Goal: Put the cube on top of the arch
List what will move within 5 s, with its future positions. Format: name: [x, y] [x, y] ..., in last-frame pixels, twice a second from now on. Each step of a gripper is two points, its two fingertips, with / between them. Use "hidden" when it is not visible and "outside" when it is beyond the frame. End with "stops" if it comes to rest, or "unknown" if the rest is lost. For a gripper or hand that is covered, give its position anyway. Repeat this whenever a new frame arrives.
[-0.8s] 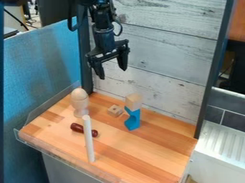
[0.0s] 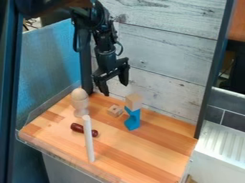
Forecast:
small wooden block with hole: [115, 111] [115, 111] [115, 111] [115, 111] [115, 111] [115, 110] [114, 109] [110, 98] [108, 83] [110, 80] [119, 85]
black robot gripper: [107, 96]/[126, 86] [113, 107]/[129, 95] [117, 111]/[130, 99] [117, 112]/[130, 100] [113, 113]/[127, 101] [111, 114]/[124, 103] [110, 113]/[121, 104] [106, 103]/[116, 95] [104, 89]/[114, 82] [106, 85]/[117, 78] [114, 91]/[126, 84]

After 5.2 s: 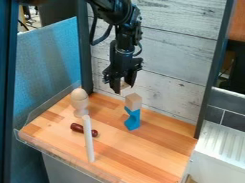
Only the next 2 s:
small wooden block with hole: [123, 87] [127, 88] [131, 89] [133, 90] [135, 91]
black robot gripper: [118, 93]/[130, 86] [122, 94]/[134, 87] [126, 94]/[138, 88] [128, 95]/[140, 88] [129, 96]/[142, 89]

